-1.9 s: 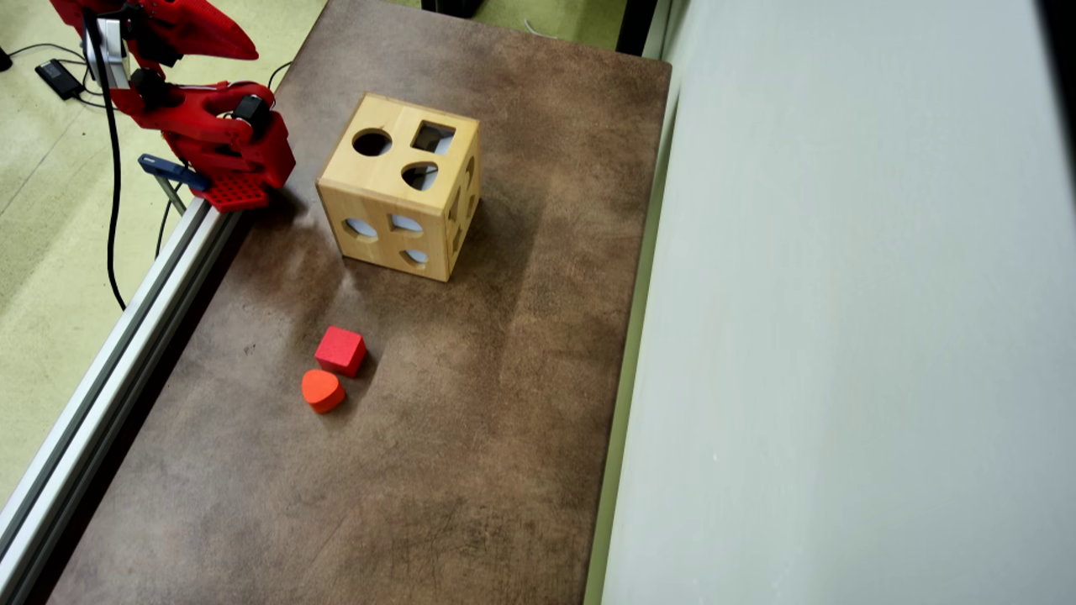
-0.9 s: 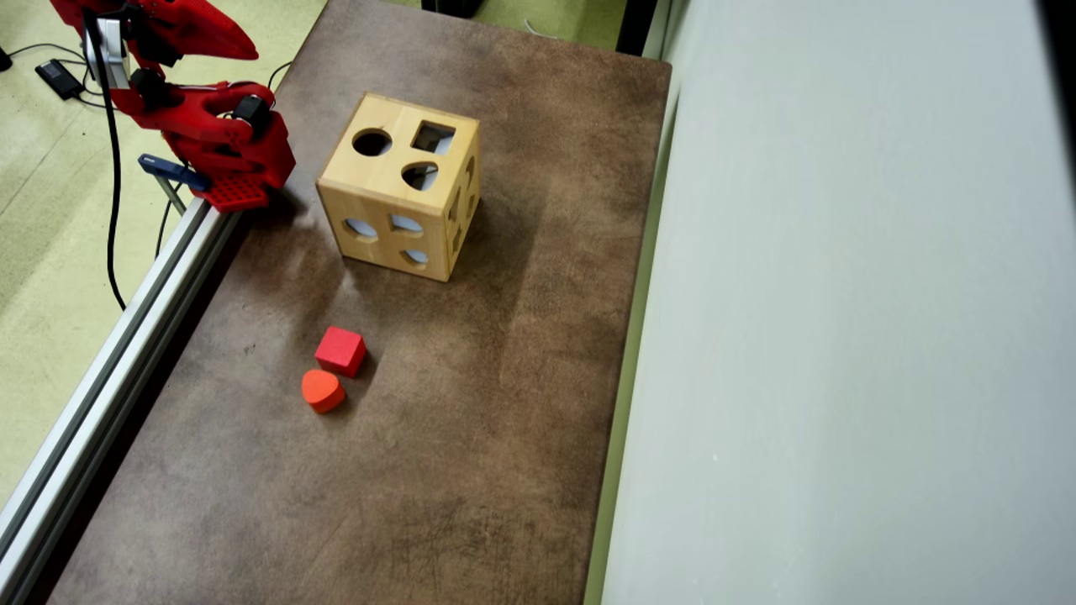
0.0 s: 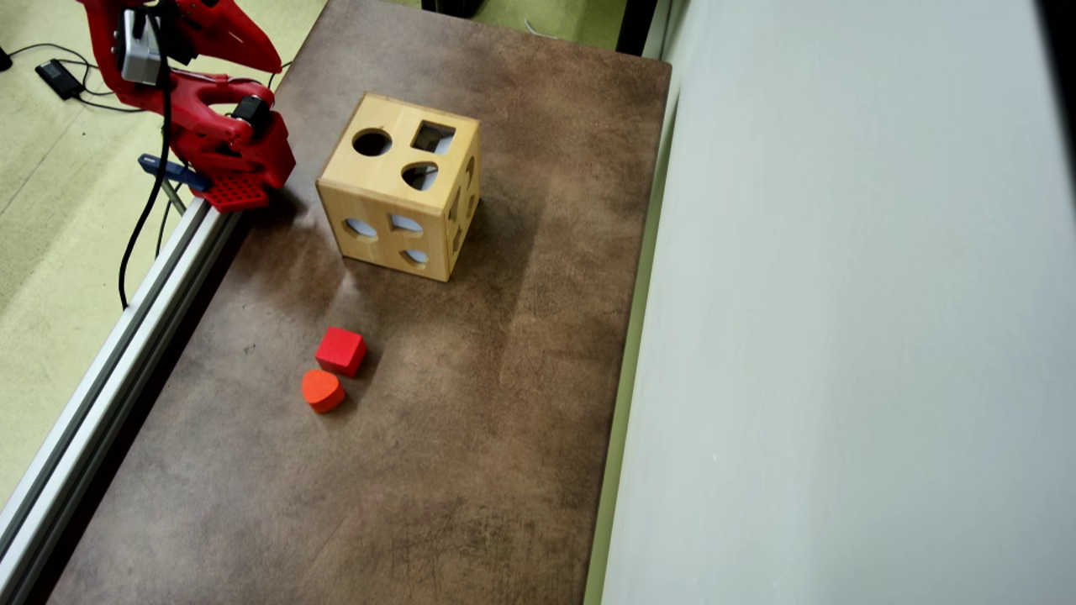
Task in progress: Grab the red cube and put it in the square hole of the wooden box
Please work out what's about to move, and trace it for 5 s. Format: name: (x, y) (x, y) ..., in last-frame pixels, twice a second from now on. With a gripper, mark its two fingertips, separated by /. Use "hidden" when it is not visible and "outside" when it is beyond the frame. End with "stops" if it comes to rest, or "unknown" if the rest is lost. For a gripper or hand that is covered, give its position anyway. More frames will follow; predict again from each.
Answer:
gripper: (296, 68)/(296, 68) (291, 129)/(291, 129) (281, 213)/(281, 213) (315, 287)/(310, 292) (318, 297)/(291, 326) (306, 329)/(279, 362) (309, 331)/(283, 364) (320, 336)/(296, 369) (334, 335)/(311, 368) stops

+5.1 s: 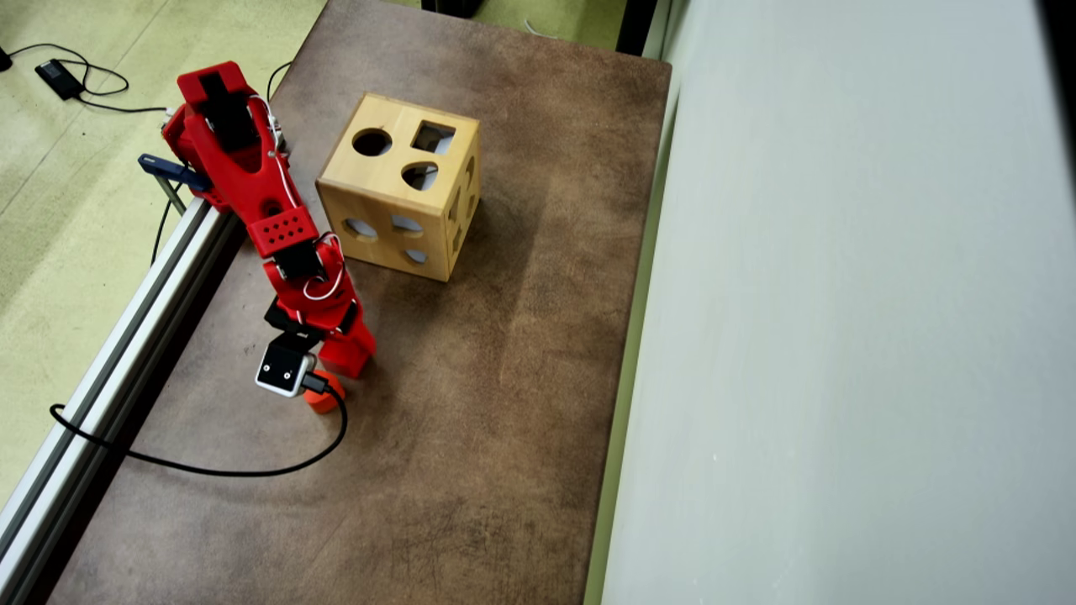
red cube: (345, 355) (340, 353) (334, 343) (333, 257) (352, 183) (380, 151) (409, 119) (417, 119) (421, 122) (427, 125) (431, 125)
gripper: (336, 332)/(318, 358) (336, 332)/(322, 351) (337, 336)/(321, 354) (328, 256)/(306, 272) (367, 146)/(350, 165) (399, 112)/(387, 132) (404, 114)/(393, 133) (408, 111)/(400, 130) (413, 112)/(402, 130) (424, 115)/(411, 133) (425, 120)/(412, 137)

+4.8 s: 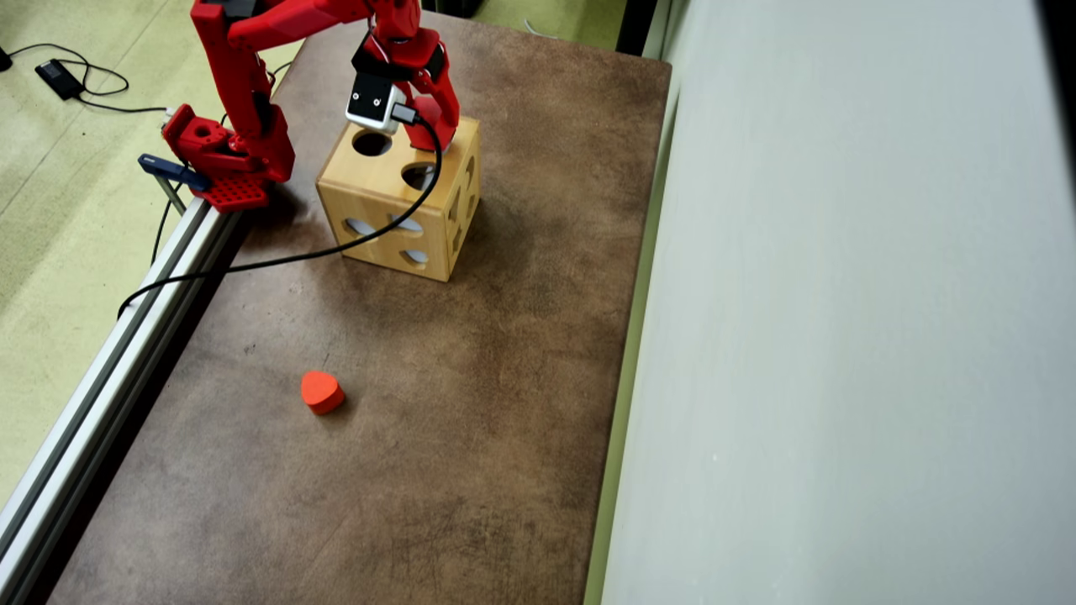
gripper: (425, 119)/(412, 136) (426, 115)/(414, 132) (426, 115)/(414, 132) (421, 119)/(409, 136) (422, 125)/(410, 142) (422, 125)/(410, 142) (420, 125)/(402, 150) (417, 96)/(394, 132) (355, 44)/(355, 46) outside (250, 21)/(250, 22)

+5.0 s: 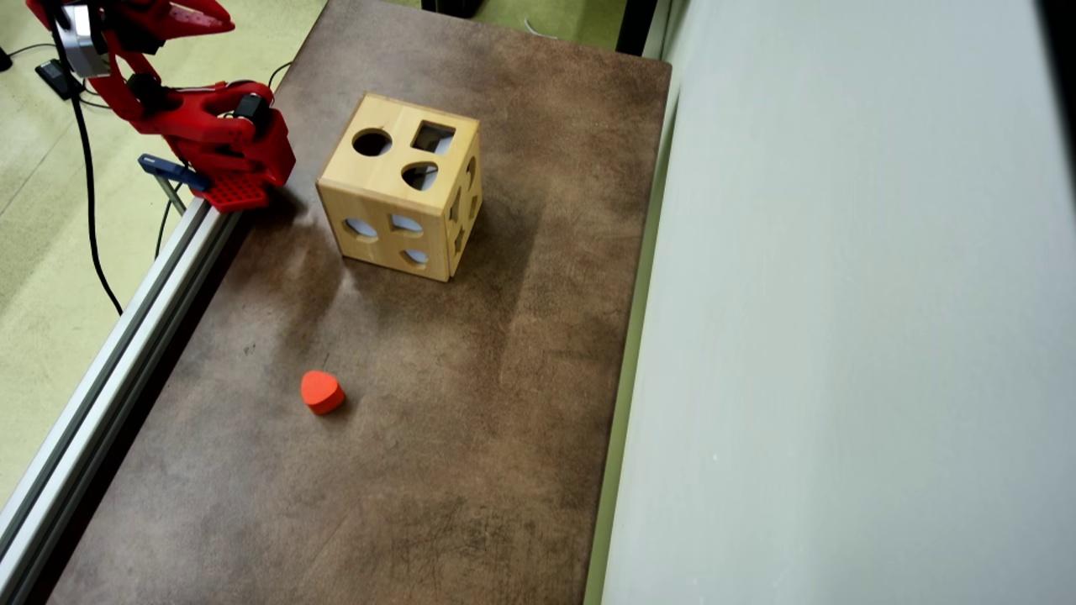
gripper: (250, 21)/(250, 22) (272, 48)/(272, 49) stops

